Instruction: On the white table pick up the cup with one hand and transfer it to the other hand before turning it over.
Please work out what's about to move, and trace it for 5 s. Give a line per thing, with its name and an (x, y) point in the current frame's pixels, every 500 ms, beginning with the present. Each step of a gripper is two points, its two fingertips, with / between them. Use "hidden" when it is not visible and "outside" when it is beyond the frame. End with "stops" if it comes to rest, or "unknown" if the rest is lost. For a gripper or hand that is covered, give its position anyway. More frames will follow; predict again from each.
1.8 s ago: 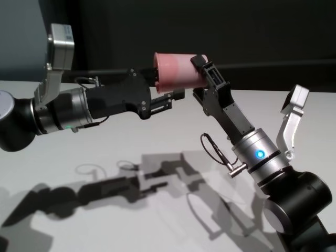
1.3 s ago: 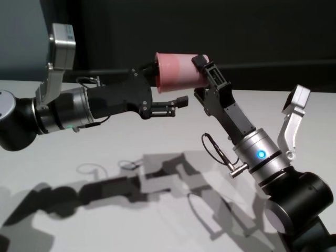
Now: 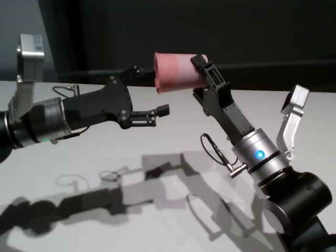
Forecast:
robot's left gripper: (150, 70)/(164, 103) (106, 57)/(128, 86) (71, 48)/(100, 72) (54, 53)/(86, 73) (55, 68)/(86, 87) (65, 87)/(95, 105) (69, 103)/(98, 121) (69, 108)/(98, 126) stops

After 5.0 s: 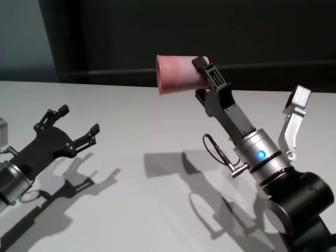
pink plastic cup: (182, 74) (198, 77) (211, 73) (217, 66) (219, 72) (215, 88) (205, 107) (198, 119) (192, 131) (188, 140) (187, 145)
robot's right gripper: (200, 61)/(196, 78) (213, 62)/(212, 80) (221, 56)/(225, 73) (222, 51)/(233, 67) (219, 57)/(236, 69) (207, 77)/(229, 81) (199, 96)/(221, 94) (191, 109)/(213, 105) (180, 123)/(202, 117) (177, 132)/(198, 125) (175, 137)/(196, 130)

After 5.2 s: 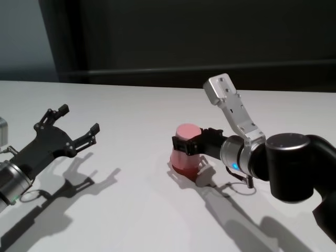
robot's right gripper: (175, 138)/(196, 131) (176, 139)/(197, 132) (174, 139)/(199, 131) (172, 140)/(200, 131) (172, 139)/(200, 129) (171, 127)/(200, 117) (175, 103)/(206, 94) (192, 96)/(223, 85) (209, 110)/(239, 101) (213, 123)/(242, 114) (217, 127)/(246, 118)

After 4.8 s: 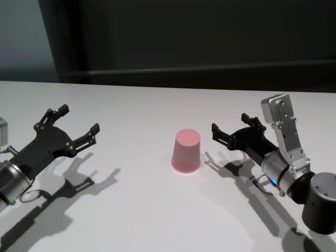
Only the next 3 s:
robot's right gripper: (215, 125)/(243, 117) (221, 127)/(249, 119) (227, 126)/(256, 119) stops

